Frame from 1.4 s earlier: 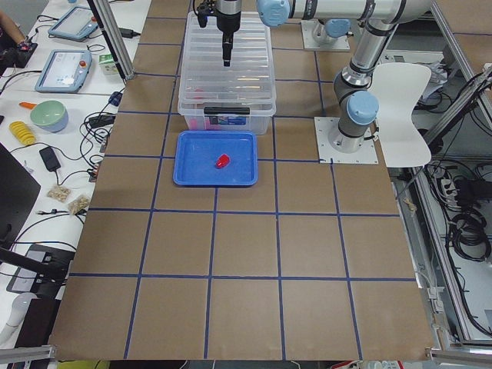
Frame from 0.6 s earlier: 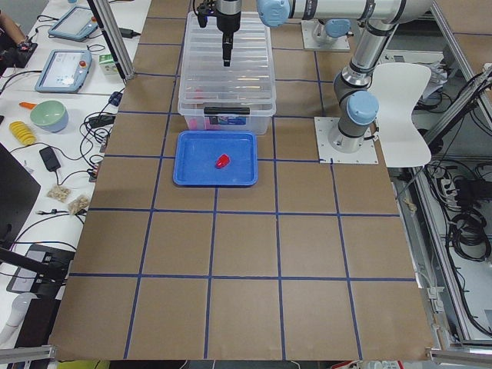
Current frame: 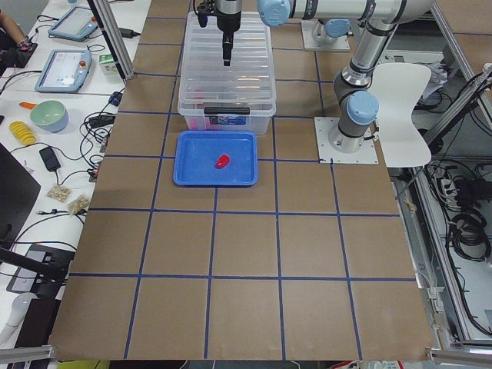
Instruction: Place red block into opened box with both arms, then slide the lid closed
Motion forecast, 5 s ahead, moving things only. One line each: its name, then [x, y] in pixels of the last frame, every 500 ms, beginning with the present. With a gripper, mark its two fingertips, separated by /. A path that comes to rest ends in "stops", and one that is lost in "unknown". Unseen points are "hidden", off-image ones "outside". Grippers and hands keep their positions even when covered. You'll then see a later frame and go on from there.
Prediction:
clear ribbed plastic lid: [228, 58] [228, 58] [228, 57] [228, 55] [228, 51] [228, 47] [228, 43] [228, 38] [228, 35] stops
robot's left gripper: [227, 66]/[229, 49] [227, 66]/[229, 50] [227, 66]/[229, 50] [227, 66]/[229, 50] [227, 66]/[229, 50] [227, 66]/[229, 50] [227, 66]/[229, 50] [222, 80]/[221, 64] [221, 129]/[214, 111] [225, 158]/[213, 142] [227, 166]/[212, 153]
robot's right gripper: outside [228, 7]/outside [227, 14]/[231, 4] [226, 17]/[230, 8] [224, 15]/[228, 6] [224, 10]/[228, 1] [224, 7]/outside [224, 3]/outside outside stops

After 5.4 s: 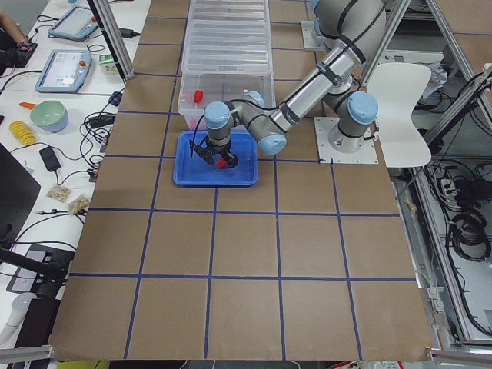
red block: [223, 161] [223, 162] [222, 162] [219, 151] [214, 131] [216, 117] [219, 104] [221, 96] hidden hidden hidden
robot's left gripper: [230, 166]/[215, 152] [227, 167]/[213, 154] [226, 165]/[216, 157] [222, 160]/[217, 155] [215, 137]/[211, 130] [214, 95]/[213, 88] [217, 100]/[217, 94] [224, 101]/[224, 95] [228, 103]/[228, 96] [226, 104]/[225, 89] [225, 86]/[223, 70]

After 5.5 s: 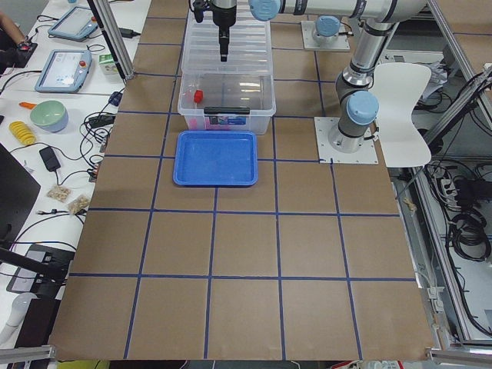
clear ribbed plastic lid: [228, 32] [228, 32] [228, 32] [228, 32] [228, 36] [228, 41] [228, 49] [228, 55] stops
robot's right gripper: outside outside outside outside outside [231, 5]/outside [231, 12]/[234, 3] [228, 10]/[231, 0] outside outside outside

